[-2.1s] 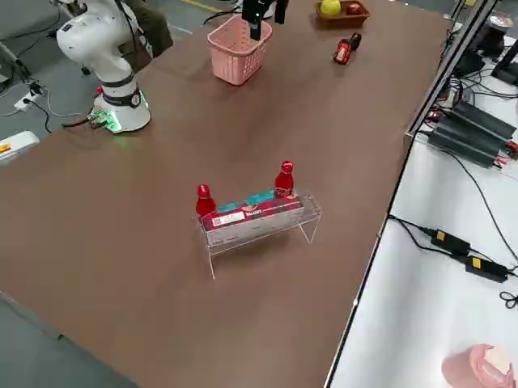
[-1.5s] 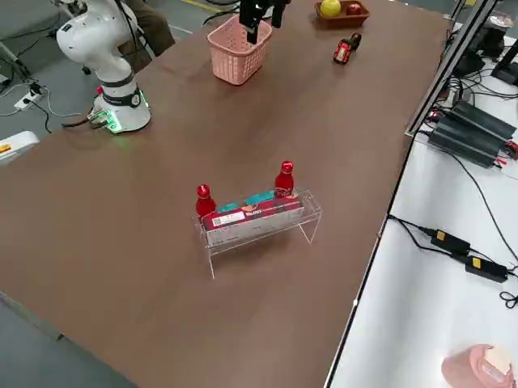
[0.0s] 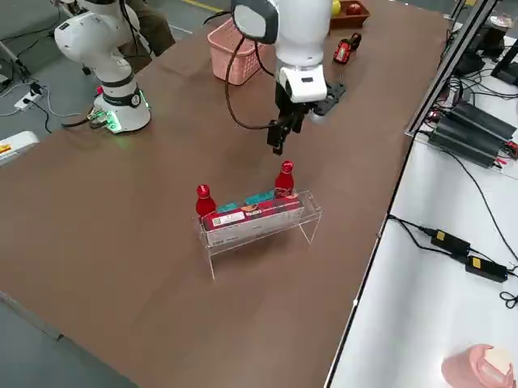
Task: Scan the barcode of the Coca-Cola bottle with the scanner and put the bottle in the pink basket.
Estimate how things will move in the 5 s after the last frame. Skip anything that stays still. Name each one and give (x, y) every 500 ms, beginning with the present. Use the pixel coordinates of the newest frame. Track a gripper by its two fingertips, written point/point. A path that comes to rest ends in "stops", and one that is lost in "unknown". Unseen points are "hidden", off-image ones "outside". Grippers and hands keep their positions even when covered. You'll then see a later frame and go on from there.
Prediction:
Coca-Cola bottle with red cap: (284, 188) (284, 188) (284, 188) (284, 188) (284, 188) (284, 188) (284, 188) (284, 188) (284, 188) (284, 183) (285, 171)
robot's left gripper: outside (387, 17)/(370, 12) (376, 33)/(359, 29) (367, 39)/(351, 34) (362, 41)/(346, 36) (361, 42)/(346, 36) (360, 44)/(345, 39) (359, 47)/(345, 42) (356, 49)/(347, 46) (353, 49)/(348, 47) (357, 42)/(352, 40)
robot's right gripper: (278, 152)/(296, 132) (281, 171)/(297, 151) (276, 179)/(290, 162) (276, 178)/(290, 161) (276, 179)/(290, 162) (276, 180)/(290, 163) (277, 182)/(290, 167) (279, 181)/(291, 167) (281, 179)/(291, 168) stops

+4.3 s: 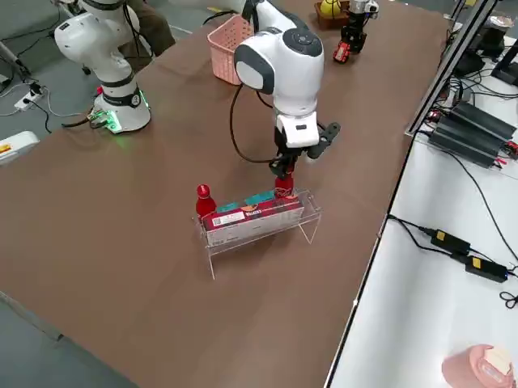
Coca-Cola bottle with red cap: (283, 188) (285, 176) (286, 164) (293, 143) (306, 108) (320, 72) hidden hidden hidden hidden hidden
red and black barcode scanner: (346, 48) (351, 43) (356, 38) (359, 34) (357, 31) stops
robot's left gripper: (353, 49)/(348, 47) (354, 47)/(349, 45) (361, 40)/(355, 38) (365, 37)/(359, 35) (360, 38)/(354, 36) (359, 36)/(353, 35) (360, 35)/(354, 34) (361, 38)/(354, 37) stops
robot's right gripper: (282, 178)/(290, 169) (283, 177)/(289, 170) (286, 165)/(291, 158) (291, 117)/(297, 108) (305, 80)/(310, 70) (322, 62)/(326, 54) (325, 62)/(330, 55) (325, 54)/(330, 48) (329, 52)/(335, 46) stops

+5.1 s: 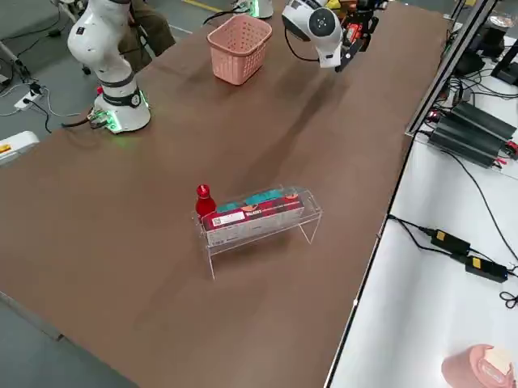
Coca-Cola bottle with red cap: hidden hidden hidden hidden hidden (256, 9) (251, 21) (247, 33) (245, 41) (245, 45) (245, 49)
red and black barcode scanner: (356, 30) (357, 30) (357, 30) (356, 34) (354, 38) (352, 43) (350, 46) (348, 48) stops
robot's left gripper: (361, 40)/(354, 39) (361, 40)/(354, 39) (361, 40)/(354, 39) (357, 43)/(350, 42) (356, 43)/(351, 42) (357, 42)/(351, 41) (354, 46)/(348, 44) (357, 46)/(346, 43) (361, 45)/(346, 39) (373, 36)/(362, 29) (390, 8)/(385, 2)
robot's right gripper: (332, 55)/(337, 48) (334, 55)/(339, 48) (336, 59)/(341, 51) (330, 47)/(334, 38) (287, 20)/(291, 12) (262, 0)/outside (254, 1)/outside (249, 21)/(250, 16) (248, 27)/(249, 22) (246, 33)/(247, 28) (248, 38)/(249, 31)

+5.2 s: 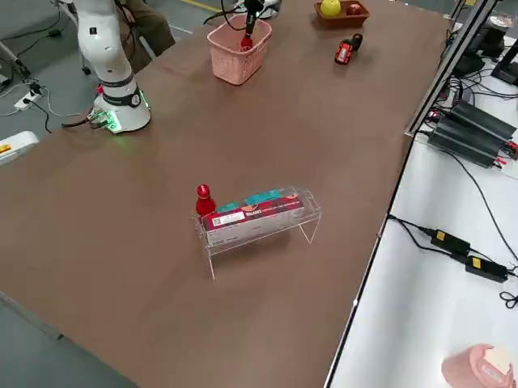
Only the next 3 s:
robot's right gripper: (248, 38)/(250, 30) (257, 20)/(260, 9) (284, 31)/(295, 16) (286, 49)/(303, 33) (258, 59)/(282, 44) stops

